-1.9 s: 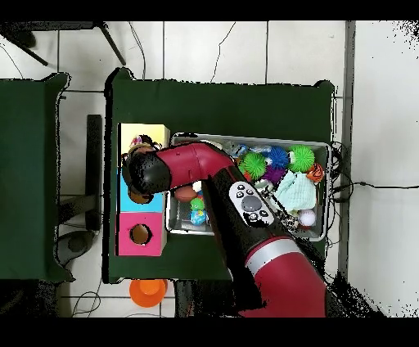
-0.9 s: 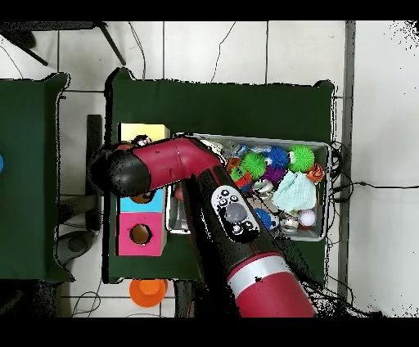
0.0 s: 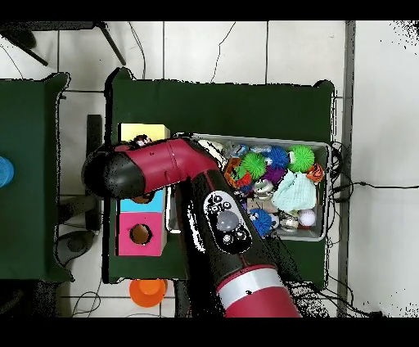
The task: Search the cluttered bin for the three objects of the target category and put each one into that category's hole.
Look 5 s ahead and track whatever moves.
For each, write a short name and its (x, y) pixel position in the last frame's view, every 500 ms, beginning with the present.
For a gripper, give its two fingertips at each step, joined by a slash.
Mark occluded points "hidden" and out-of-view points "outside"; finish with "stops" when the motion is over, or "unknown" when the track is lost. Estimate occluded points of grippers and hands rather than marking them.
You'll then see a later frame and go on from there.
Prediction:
blue plastic cup: (1, 172) (1, 172) (7, 193) stops
gripper: (127, 150)/(140, 143) (139, 149)/(142, 148) (141, 150)/(141, 150) (141, 150)/(141, 150) (141, 150)/(141, 150) (144, 150)/(144, 150) (148, 151)/(148, 151) (149, 145)/(149, 145) (170, 134)/(170, 134) (209, 129)/(209, 129) (244, 133)/(244, 133)

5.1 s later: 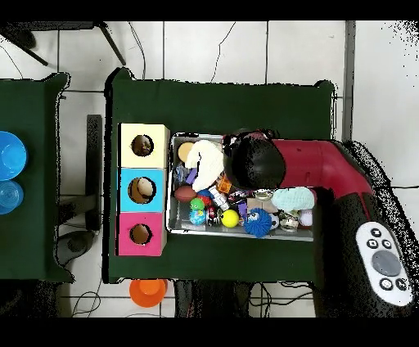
white printed paper card: hidden hidden (54, 47) (71, 55) stops
gripper: (251, 136)/(251, 136) (269, 147)/(278, 144) (277, 144)/(291, 137) (285, 136)/(298, 129) (285, 144)/(297, 136) (282, 162)/(293, 154) (286, 170)/(297, 162) (288, 175)/(299, 166) (289, 187)/(298, 179) (294, 191)/(298, 187) (297, 189)/(297, 189)

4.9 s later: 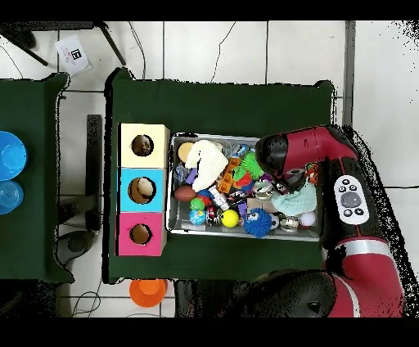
light blue cloth: (295, 196) (294, 194) (293, 188) (270, 163) (246, 138) (228, 139) (216, 146) (213, 158) (207, 166) (206, 170) (206, 174)
gripper: (297, 189)/(297, 189) (294, 188)/(294, 188) (281, 179)/(281, 179) (257, 143)/(257, 143) (235, 122)/(235, 122) (221, 135)/(221, 135) (212, 147)/(212, 147) (200, 169)/(200, 169) (194, 178)/(194, 178) (195, 179)/(195, 179) (196, 188)/(196, 188)

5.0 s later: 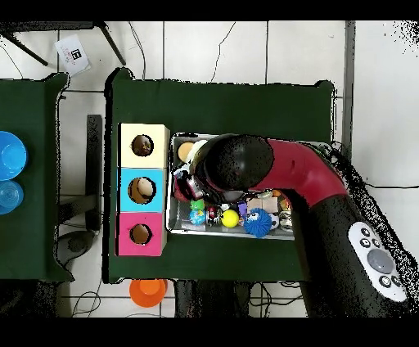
light blue cloth: (206, 174) (198, 187) (195, 194) (198, 193) (208, 184) (216, 179) stops
gripper: (196, 186)/(196, 186) (197, 207)/(197, 207) (197, 215)/(197, 215) (200, 212)/(200, 212) (211, 192)/(211, 192) (223, 176)/(226, 173) (223, 178)/(235, 169) (223, 164)/(235, 155) (231, 137)/(244, 130) (231, 135)/(244, 129) (218, 141)/(230, 136)

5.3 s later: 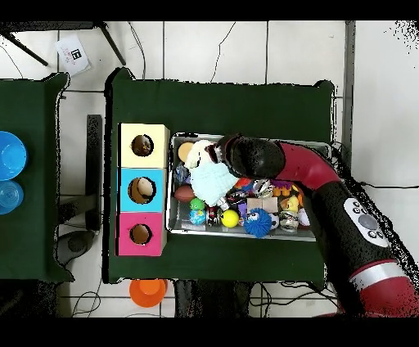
light blue cloth: (215, 178) (215, 179) (216, 180) (217, 179) (218, 180) (227, 184) (231, 189) (232, 198) (221, 198) (207, 190) (199, 184)
cream cloth: (207, 163) (207, 163) (207, 163) (209, 162) (210, 162) (219, 165) (223, 169) (223, 177) (212, 176) (198, 170) (189, 163)
gripper: (212, 149)/(223, 143) (214, 160)/(224, 154) (219, 161)/(227, 157) (225, 157)/(225, 157) (225, 159)/(225, 159) (233, 170)/(233, 170) (235, 178)/(235, 178) (236, 188)/(236, 188) (230, 189)/(230, 189) (201, 176)/(201, 176) (196, 175)/(196, 175)

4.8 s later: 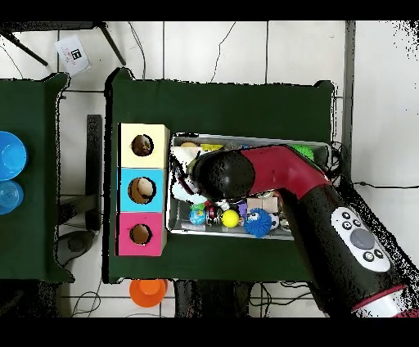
light blue cloth: (197, 183) (201, 186) (205, 189) stops
gripper: (194, 173)/(194, 173) (195, 180)/(204, 172) (198, 180)/(208, 171) (211, 169)/(222, 160) (243, 141)/(256, 133) (269, 131)/(281, 124) (285, 131)/(297, 125) (292, 143)/(303, 136) (294, 145)/(304, 137) (297, 151)/(307, 144) (304, 164)/(314, 155)

